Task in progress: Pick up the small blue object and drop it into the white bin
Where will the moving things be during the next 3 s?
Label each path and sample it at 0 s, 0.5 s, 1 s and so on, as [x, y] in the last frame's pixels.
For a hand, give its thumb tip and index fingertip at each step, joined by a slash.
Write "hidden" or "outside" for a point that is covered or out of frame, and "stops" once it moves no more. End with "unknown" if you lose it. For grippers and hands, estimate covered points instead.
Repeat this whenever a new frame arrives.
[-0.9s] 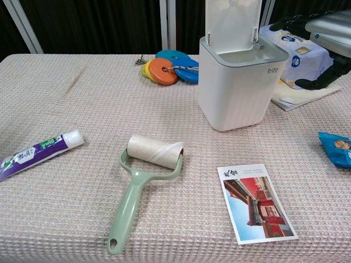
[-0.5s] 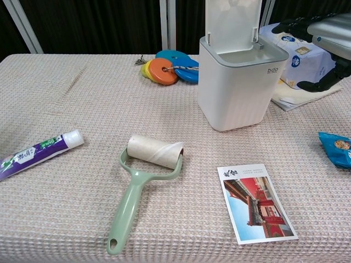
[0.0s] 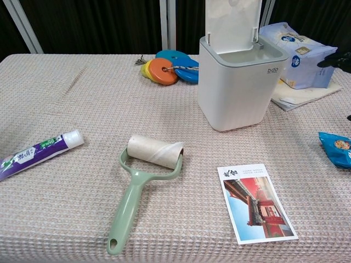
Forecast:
small blue snack bag: [339, 150] [339, 150] [340, 151] [345, 147] [350, 84] [290, 27] hidden
black five-fingered robot hand: [348, 118]/[318, 65] [350, 168]/[332, 120] [350, 170]/[321, 129] [350, 166]/[334, 145] outside [286, 40]/[278, 11] [283, 49]/[278, 2]

